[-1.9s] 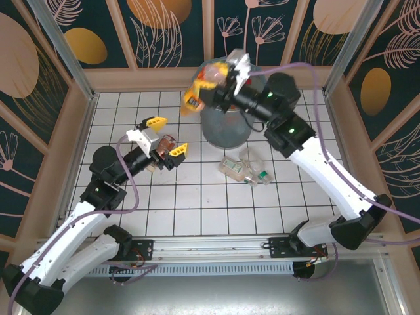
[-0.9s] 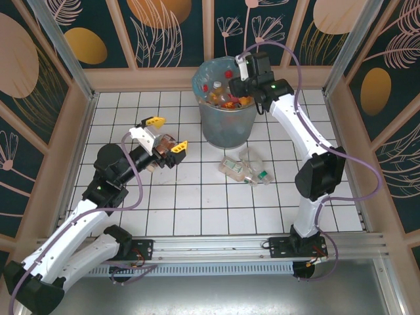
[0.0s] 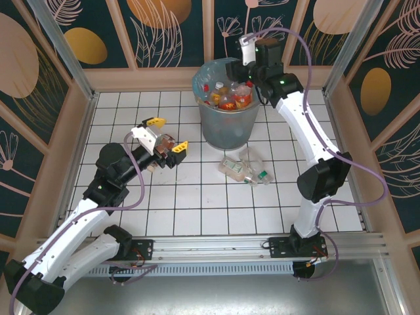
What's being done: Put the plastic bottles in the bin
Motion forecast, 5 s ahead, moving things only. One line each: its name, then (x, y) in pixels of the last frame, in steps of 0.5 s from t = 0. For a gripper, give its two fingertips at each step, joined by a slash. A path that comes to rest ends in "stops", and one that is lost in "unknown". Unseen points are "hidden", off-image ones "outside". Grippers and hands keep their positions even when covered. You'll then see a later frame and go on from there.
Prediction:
clear bottle with white cap and pale label: (237, 171) (237, 171) (237, 171) (237, 171) (237, 171) (237, 171) (238, 172) (234, 168) (226, 131) (222, 130) (220, 131)
robot's left gripper: (166, 121)/(186, 140) (165, 121)/(185, 140) (169, 123)/(188, 141) (160, 121)/(181, 127) (216, 151)/(223, 176) (235, 153)/(233, 177) (234, 165)/(231, 185) (230, 170)/(228, 184) (222, 128)/(230, 143) (215, 127)/(223, 142) (216, 128)/(224, 143)
robot's right gripper: (229, 66)/(243, 61) (232, 90)/(238, 88) (228, 73)/(241, 70) (238, 89)/(253, 84) (248, 109)/(263, 104) (257, 110)/(275, 105) (258, 114)/(276, 109) (257, 115)/(275, 109) (235, 121)/(248, 106) (218, 131)/(225, 115) (221, 120)/(225, 111)

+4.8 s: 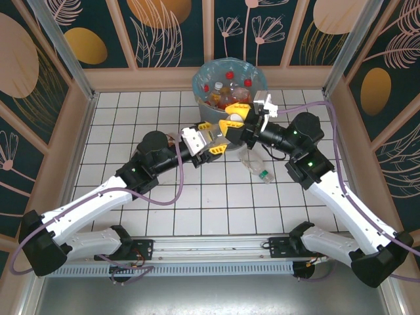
clear bottle with white cap and pale label: (220, 131) (219, 128) (220, 111) (233, 79) (234, 80) (230, 93) (228, 98) (225, 99) (219, 98) stops
robot's left gripper: (216, 128)/(224, 143) (213, 123)/(225, 144) (194, 110)/(216, 136) (183, 107)/(208, 131) (175, 108)/(201, 133) (176, 112)/(201, 137) (179, 113)/(203, 138) (179, 114)/(204, 138) (176, 113)/(201, 137) (149, 100)/(178, 106) (163, 114)/(187, 115)
robot's right gripper: (221, 121)/(227, 110) (220, 117)/(225, 108) (224, 95)/(230, 87) (239, 51)/(248, 47) (234, 58)/(243, 56) (223, 82)/(231, 79) (218, 85)/(225, 81) (216, 85)/(229, 80) (214, 73)/(231, 69) (223, 83)/(240, 78) (247, 141)/(264, 139)

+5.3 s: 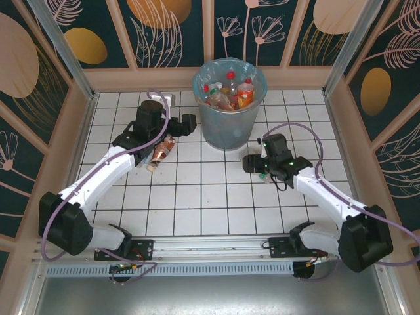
clear bottle with green neck label: (256, 165) (253, 162) (247, 159) (241, 156) (237, 133) (231, 101) (232, 90) (233, 91) (234, 89) stops
robot's left gripper: (170, 116)/(192, 117) (169, 115)/(192, 116) (169, 115)/(191, 115) (165, 111)/(188, 112) (157, 104)/(181, 107) (149, 101)/(174, 104) (149, 103)/(174, 106) (147, 104)/(173, 107) (146, 111)/(172, 112) (152, 134)/(173, 135) (157, 150)/(175, 152)
robot's right gripper: (247, 162)/(265, 161) (244, 160)/(261, 158) (245, 164)/(258, 162) (244, 161)/(254, 159) (227, 105)/(238, 99) (224, 81)/(235, 79) (220, 79)/(235, 77) (227, 84)/(237, 82) (217, 73)/(233, 70) (221, 89)/(239, 84) (232, 88)/(250, 84)

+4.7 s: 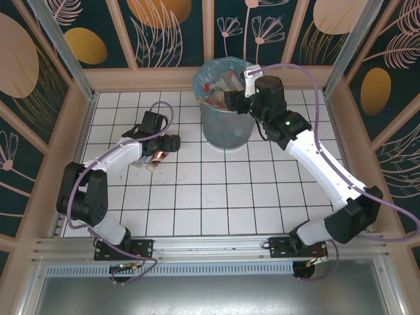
brown coffee bottle: (161, 152) (167, 154) (169, 146) (171, 138) (174, 130) (183, 106) (219, 72) (215, 88) (211, 91) stops
robot's left gripper: (155, 141)/(175, 142) (161, 153)/(175, 155) (161, 137)/(172, 138) (166, 117)/(175, 127) (173, 126)/(179, 140) (161, 114)/(177, 139) (144, 112)/(167, 131) (143, 111)/(167, 130) (141, 112)/(165, 130) (140, 112)/(165, 129) (132, 109)/(159, 113)
robot's right gripper: (229, 92)/(247, 87) (232, 89)/(250, 85) (222, 93)/(239, 87) (174, 135)/(181, 113) (170, 136)/(173, 113) (173, 122)/(178, 106) (215, 64)/(230, 59) (206, 76)/(227, 69) (205, 75)/(218, 70) (205, 82)/(214, 79) (203, 81)/(220, 76)

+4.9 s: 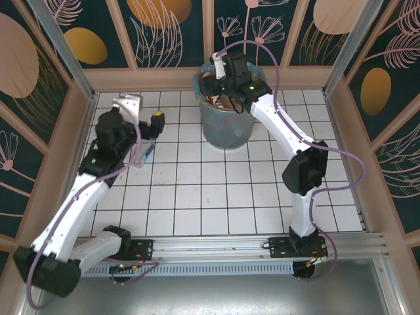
clear bottle with blue cap: (143, 150) (144, 150) (144, 150) (141, 122) (153, 120) (167, 118) (171, 119) (198, 73) (217, 78) (229, 82) (230, 89)
robot's left gripper: (131, 107)/(159, 112) (129, 138)/(152, 139) (137, 156)/(151, 157) (137, 131)/(148, 132) (162, 116)/(169, 128) (168, 120)/(173, 134) (172, 122)/(176, 136) (156, 111)/(171, 135) (151, 107)/(170, 127) stops
robot's right gripper: (203, 83)/(219, 78) (217, 77)/(238, 69) (228, 81)/(251, 72) (220, 86)/(241, 75) (188, 118)/(194, 97) (176, 129)/(173, 108) (169, 130)/(165, 115) (192, 81)/(196, 73) (210, 68)/(221, 66) (225, 81)/(237, 78) (223, 84)/(243, 79)

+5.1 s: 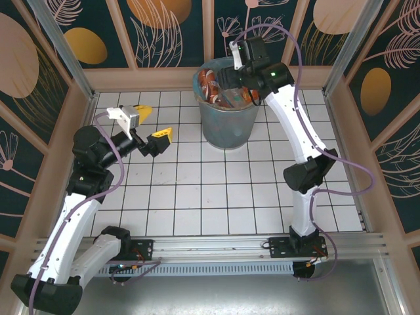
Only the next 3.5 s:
robot's left gripper: (152, 109)/(171, 127) (151, 108)/(171, 127) (118, 106)/(143, 103) (94, 160)/(115, 147) (108, 149)/(131, 142) stops
robot's right gripper: (224, 78)/(242, 73) (226, 86)/(234, 84) (241, 77)/(263, 74) (300, 140)/(318, 149) (291, 146)/(311, 151) (290, 145)/(312, 150) (283, 140)/(305, 142) (283, 141)/(305, 143)

